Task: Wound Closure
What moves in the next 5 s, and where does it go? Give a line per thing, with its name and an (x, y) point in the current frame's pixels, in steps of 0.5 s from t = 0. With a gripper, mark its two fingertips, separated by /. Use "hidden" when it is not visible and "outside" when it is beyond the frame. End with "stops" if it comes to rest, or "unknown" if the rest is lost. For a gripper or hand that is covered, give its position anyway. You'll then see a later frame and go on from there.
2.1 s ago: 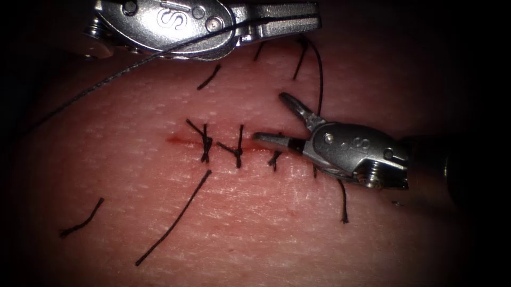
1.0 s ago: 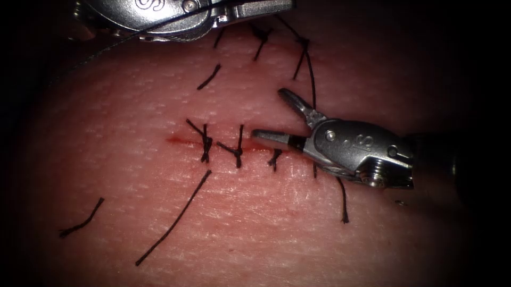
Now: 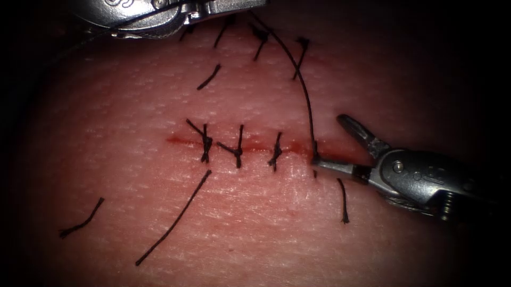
long black suture thread: (176, 8) (173, 4) (174, 3) (177, 3) (179, 3) (183, 3) (187, 4) (188, 4) (185, 3) (182, 2) (178, 2)
left gripper: (263, 0)/(265, 1) (264, 0)/(266, 0) (269, 0)/(271, 0) (273, 0)/(276, 0) (276, 0)/(278, 0) (279, 0)/(282, 0) (284, 0)/(286, 0) (285, 0)/(287, 0) (283, 0)/(285, 0) (279, 0)/(281, 0) (275, 0)/(278, 0)
right gripper: (339, 116)/(314, 163) (314, 93)/(286, 135) (297, 90)/(268, 131) (288, 90)/(259, 131) (280, 92)/(251, 134) (281, 91)/(252, 132) (281, 90)/(252, 131) (274, 98)/(260, 120) (276, 103)/(270, 113) (308, 96)/(295, 116) (354, 84)/(331, 120)

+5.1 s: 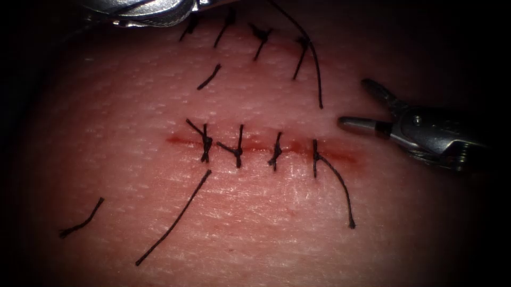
long black suture thread: (177, 2) (224, 100) (285, 274) (404, 279) hidden hidden (176, 254) stops
left gripper: (275, 0)/(277, 0) (379, 62)/(381, 81) (399, 245)/(399, 265) outside outside (197, 213)/(172, 286) (194, 161)/(169, 244) (216, 139)/(195, 220) (255, 159)/(240, 227) (305, 172)/(288, 239) (340, 171)/(317, 243)
right gripper: (363, 81)/(339, 121) (415, 82)/(391, 119) (415, 82)/(391, 120) (408, 82)/(384, 120) (401, 83)/(377, 122) (398, 84)/(374, 122) (396, 84)/(372, 123) (394, 85)/(370, 124) (391, 85)/(367, 125) stops

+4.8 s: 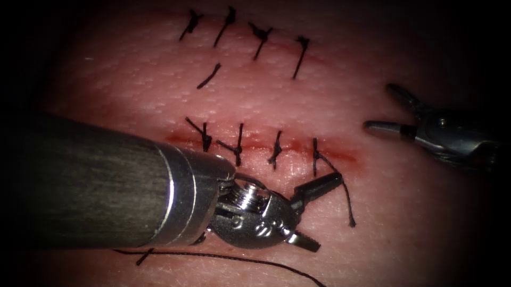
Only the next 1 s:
left gripper: (340, 177)/(318, 248) (341, 161)/(317, 234) (338, 167)/(319, 229)

